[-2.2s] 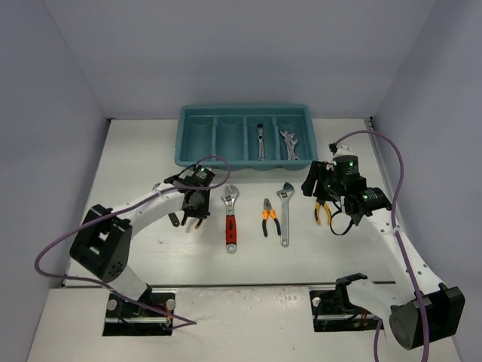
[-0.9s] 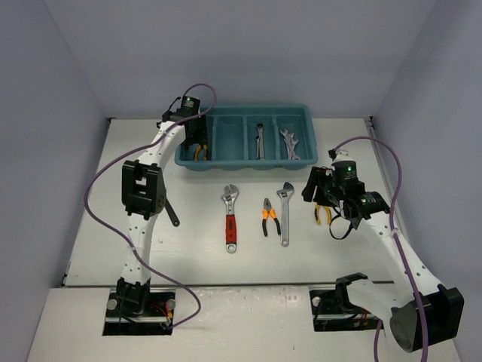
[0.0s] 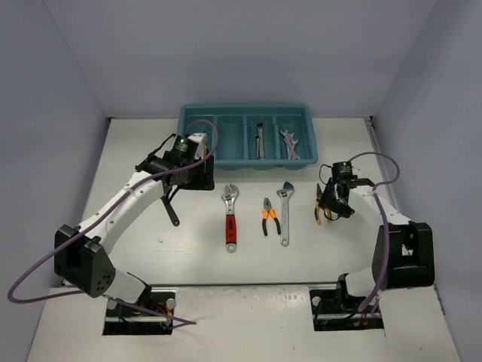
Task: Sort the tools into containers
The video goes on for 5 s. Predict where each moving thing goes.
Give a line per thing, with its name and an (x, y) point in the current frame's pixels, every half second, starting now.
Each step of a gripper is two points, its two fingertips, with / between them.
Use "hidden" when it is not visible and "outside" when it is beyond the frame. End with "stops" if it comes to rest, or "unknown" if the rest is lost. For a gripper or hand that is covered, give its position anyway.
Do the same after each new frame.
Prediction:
yellow long-nose pliers: (322, 205) (320, 204) (321, 199) (303, 182) (286, 172) (282, 170) (281, 170) (234, 143) (202, 130) (198, 145) (198, 147)
robot's left gripper: (197, 186)/(212, 186) (196, 188)/(211, 189) (211, 185)/(226, 186) (248, 172)/(263, 177) (265, 179)/(279, 182) (275, 179)/(284, 180) (276, 181)/(279, 182) (246, 169)/(249, 169) (194, 129)/(197, 129) (192, 144)/(205, 143) (224, 162)/(241, 163)
robot's right gripper: (324, 209)/(338, 215) (324, 212)/(331, 214) (328, 210)/(332, 211) (305, 187)/(309, 187) (293, 184)/(297, 183) (288, 181)/(292, 180) (285, 181)/(289, 181) (274, 176)/(292, 174) (276, 178)/(295, 175) (280, 184)/(299, 181) (288, 183)/(308, 182)

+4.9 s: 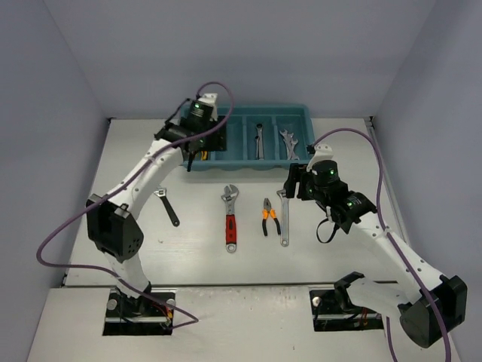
orange and black pliers: (270, 217) (270, 217) (269, 217) (265, 213) (229, 166) (197, 127) (197, 140) stops
robot's left gripper: (210, 146)/(226, 147) (250, 213)/(265, 215) (258, 226)/(268, 227) (258, 221)/(261, 222) (226, 168)/(229, 168) (187, 136)/(190, 136) (181, 142)/(196, 143) (156, 182)/(172, 178) (157, 204)/(169, 199) (163, 205)/(170, 202) (159, 204)/(167, 199)
robot's right gripper: (286, 184)/(306, 183) (305, 178)/(326, 180) (307, 185)/(327, 188) (307, 186)/(327, 188) stops

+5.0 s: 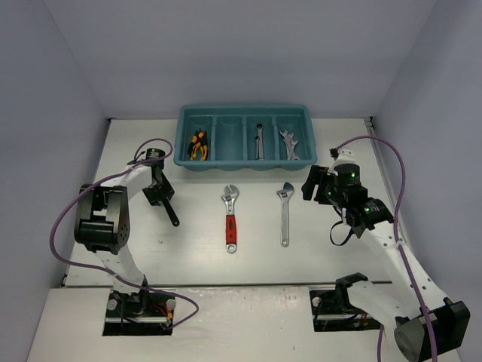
black-handled adjustable wrench: (166, 204) (165, 205) (158, 205) (203, 159) (232, 139) (230, 145) stops
silver adjustable wrench: (285, 213) (285, 213) (285, 213) (285, 213) (285, 213) (285, 213) (285, 213) (285, 213) (284, 213) (284, 213) (276, 219)
robot's left gripper: (159, 204)/(167, 199) (160, 201)/(163, 200) (153, 200)/(157, 198) (202, 149)/(206, 148) (231, 133)/(235, 133) (230, 139)/(233, 138) (217, 129)/(235, 129) (169, 148)/(193, 145) (148, 184)/(173, 181) (149, 186)/(174, 184) (171, 198)/(194, 195)
robot's right gripper: (303, 187)/(323, 189) (303, 187)/(323, 189) (303, 188)/(323, 190) (303, 187)/(323, 190) (301, 188)/(321, 190) (299, 189)/(318, 191) (294, 195)/(313, 196) (283, 203)/(301, 204) (281, 206)/(293, 207) (283, 203)/(288, 204) (273, 208)/(278, 208)

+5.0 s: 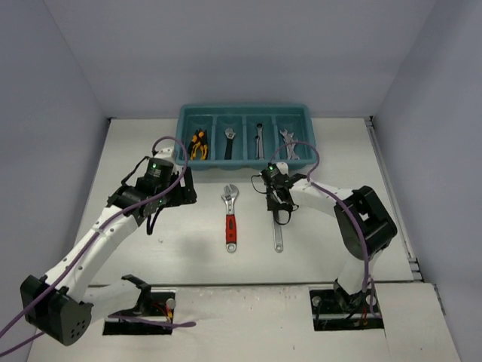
silver adjustable wrench: (276, 219) (268, 211) (243, 163) (232, 132) (235, 139) (230, 140) stops
robot's left gripper: (171, 198)/(194, 195) (176, 199)/(198, 195) (160, 205)/(183, 200) (149, 215)/(173, 210) (151, 219)/(175, 213) (153, 220)/(177, 214) (166, 216)/(189, 210) (209, 207)/(231, 205) (221, 211)/(239, 210) (226, 207)/(236, 206) (227, 208)/(236, 206)
robot's right gripper: (273, 208)/(278, 208) (264, 201)/(269, 200) (226, 131)/(232, 130) (230, 121)/(235, 121) (232, 130)/(236, 130) (224, 122)/(237, 124) (246, 103)/(264, 104) (295, 149)/(315, 149) (307, 179)/(327, 179) (305, 185)/(325, 185) (303, 186)/(324, 185)

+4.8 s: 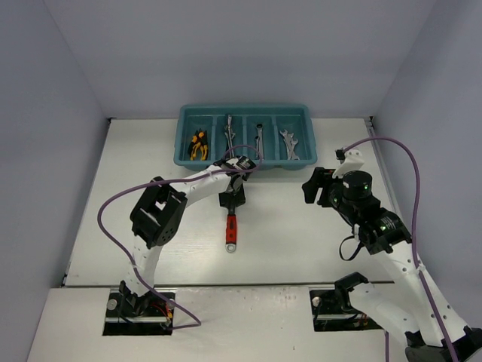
red-handled adjustable wrench: (231, 218) (229, 220) (226, 220) (221, 210) (218, 178) (216, 144) (220, 142) (227, 147) (227, 147) (226, 146) (227, 142)
robot's left gripper: (228, 207)/(236, 206) (227, 208)/(236, 207) (224, 209)/(229, 209) (218, 198)/(223, 198) (220, 174)/(226, 174) (209, 131)/(215, 130) (220, 130)/(224, 130) (228, 115)/(230, 115) (212, 137)/(226, 136) (220, 156)/(226, 155) (225, 153)/(228, 153)

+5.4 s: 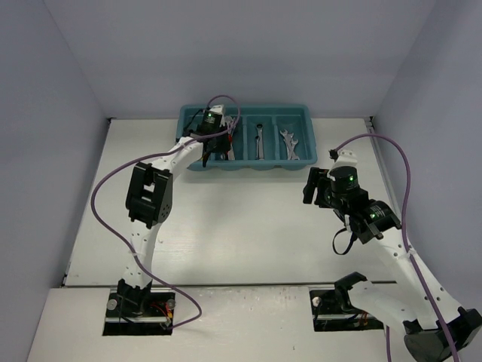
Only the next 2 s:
robot's left gripper: (227, 149)/(231, 149) (217, 136)/(236, 136) (158, 131)/(186, 129) (106, 198)/(138, 190) (102, 210)/(134, 200)
robot's right gripper: (305, 190)/(326, 191) (306, 188)/(328, 188) (324, 175)/(360, 176) (341, 180)/(380, 182) (349, 186)/(388, 188)

